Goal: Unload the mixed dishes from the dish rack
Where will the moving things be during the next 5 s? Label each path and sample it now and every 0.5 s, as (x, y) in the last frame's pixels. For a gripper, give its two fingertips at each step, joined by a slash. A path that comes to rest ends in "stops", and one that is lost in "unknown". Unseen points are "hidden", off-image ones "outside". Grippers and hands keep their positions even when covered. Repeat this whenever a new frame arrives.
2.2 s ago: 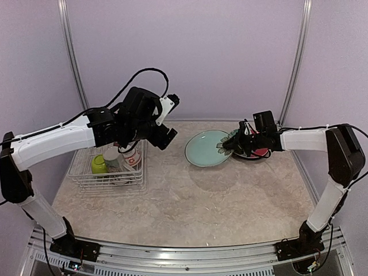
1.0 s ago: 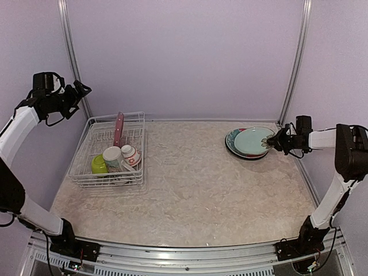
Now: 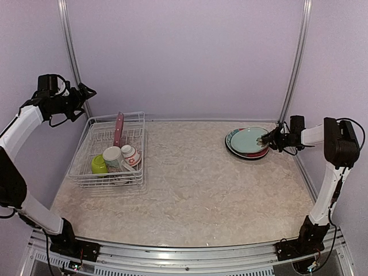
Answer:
robot's left gripper: (84, 110)/(95, 93) (85, 110)/(96, 92) (86, 108)/(96, 91) (93, 110)/(102, 93) (104, 115)/(117, 102) (110, 128)/(125, 121) (113, 134)/(124, 132) (115, 131)/(124, 131) (119, 132)/(123, 132) (118, 131)/(122, 131) (112, 127)/(115, 126)
robot's right gripper: (263, 138)/(265, 141) (260, 135)/(268, 143) (258, 135)/(270, 142) (257, 140)/(274, 145) (268, 146)/(287, 150) (278, 140)/(298, 144) (273, 143)/(292, 147) (271, 143)/(290, 148) stops

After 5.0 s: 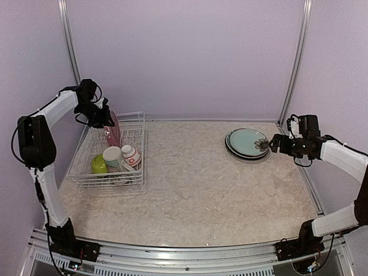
pink polka-dot plate: (112, 129) (111, 121) (121, 113) (145, 120) (170, 140) (183, 149) (186, 151) (185, 151) (181, 151) (186, 147) (205, 148)
robot's left gripper: (111, 127)/(114, 125) (108, 117)/(111, 115) (116, 110)/(119, 109) (143, 127)/(146, 130) (168, 149)/(171, 154) (176, 159)/(178, 164) (179, 161)/(180, 166) (178, 161)/(179, 165) (177, 161)/(178, 165) (179, 146)/(188, 169) (158, 121)/(178, 139)
robot's right gripper: (270, 144)/(288, 149) (268, 143)/(286, 148) (264, 139)/(282, 148) (249, 135)/(263, 146) (225, 124)/(237, 138) (197, 130)/(209, 144) (190, 139)/(199, 151) (190, 142)/(196, 152) (193, 150)/(195, 154) (196, 147)/(198, 151) (216, 146)/(218, 149)

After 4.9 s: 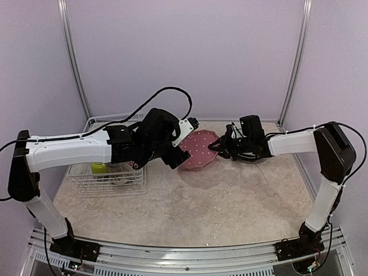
pink polka-dot plate: (198, 150) (224, 142) (252, 134) (253, 135) (251, 136) (250, 136) (252, 139) stops
robot's left gripper: (169, 131)/(186, 153) (128, 104)/(150, 109) (98, 102)/(114, 91) (94, 103)/(108, 90) (96, 105)/(109, 91) (97, 105)/(110, 92) (97, 105)/(110, 92) (98, 104)/(110, 90) (98, 103)/(111, 89) (107, 103)/(120, 89) (113, 105)/(133, 96)
robot's right gripper: (210, 146)/(212, 149) (237, 140)/(239, 143) (264, 133)/(266, 137) (265, 137)/(267, 140) (262, 136)/(263, 139) (260, 137)/(261, 140) (260, 136)/(266, 144) (260, 137)/(270, 145) (257, 135)/(271, 141) (265, 144)/(283, 150) (262, 139)/(279, 146)

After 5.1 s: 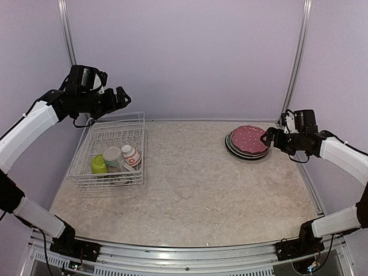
tall cream patterned mug: (117, 164) (117, 164) (117, 164) (117, 164) (117, 164) (118, 164) (118, 152) (120, 134) (147, 117) (149, 122) (148, 119)
robot's left gripper: (110, 109)/(130, 100) (102, 148)/(125, 137) (99, 157)/(123, 151) (103, 159)/(126, 153) (106, 163)/(126, 158) (106, 162)/(125, 158) (102, 152)/(121, 146) (104, 129)/(121, 120) (133, 117)/(141, 107) (135, 122)/(141, 113) (133, 119)/(138, 110)
robot's right gripper: (261, 138)/(278, 145) (256, 142)/(272, 148) (256, 150)/(271, 154) (258, 151)/(275, 156) (258, 151)/(274, 156) (256, 150)/(272, 156) (254, 148)/(269, 155) (243, 147)/(257, 155) (219, 141)/(230, 152) (184, 119)/(188, 132) (166, 114)/(166, 125)

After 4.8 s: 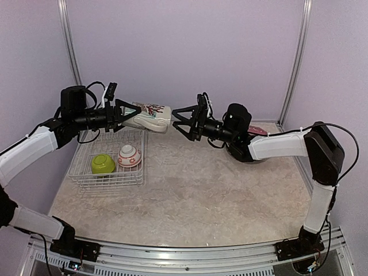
tall cream patterned mug: (147, 117) (149, 121) (151, 124) (159, 131) (181, 148) (221, 164) (261, 169) (271, 165) (270, 164) stops
robot's left gripper: (134, 118)/(139, 110) (137, 122)/(141, 113) (143, 127)/(147, 117) (145, 128)/(149, 120) (137, 121)/(145, 110) (130, 117)/(140, 108) (128, 116)/(139, 107) (128, 116)/(138, 106) (127, 117)/(136, 106) stops
robot's right gripper: (173, 113)/(174, 125) (165, 110)/(163, 119) (163, 116)/(162, 120) (167, 120)/(166, 122) (187, 142)/(187, 144) (217, 155)/(218, 156) (258, 160)/(260, 160) (267, 153)/(269, 154) (266, 153)/(268, 154) (264, 149)/(269, 154) (265, 140)/(276, 150)

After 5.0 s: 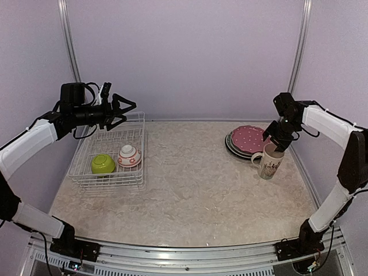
white bowl with red pattern: (129, 156) (129, 156) (129, 156) (129, 156) (129, 156) (129, 156) (129, 156) (129, 156) (128, 149) (126, 141) (134, 134)
robot's left gripper: (126, 118)/(135, 105) (130, 119)/(140, 107) (118, 123)/(137, 114) (114, 141)/(133, 137) (118, 146)/(135, 143) (121, 149)/(136, 147) (122, 151)/(134, 149) (123, 150)/(133, 149) (122, 148)/(132, 147) (117, 136)/(127, 134) (122, 128)/(131, 124)
robot's right gripper: (265, 140)/(276, 150) (272, 134)/(288, 150) (267, 117)/(281, 131) (265, 117)/(280, 129) (245, 125)/(261, 134) (238, 126)/(255, 134) (237, 126)/(253, 134) (235, 126)/(252, 134) (230, 130)/(247, 137) (212, 131)/(230, 137) (174, 127)/(189, 135)

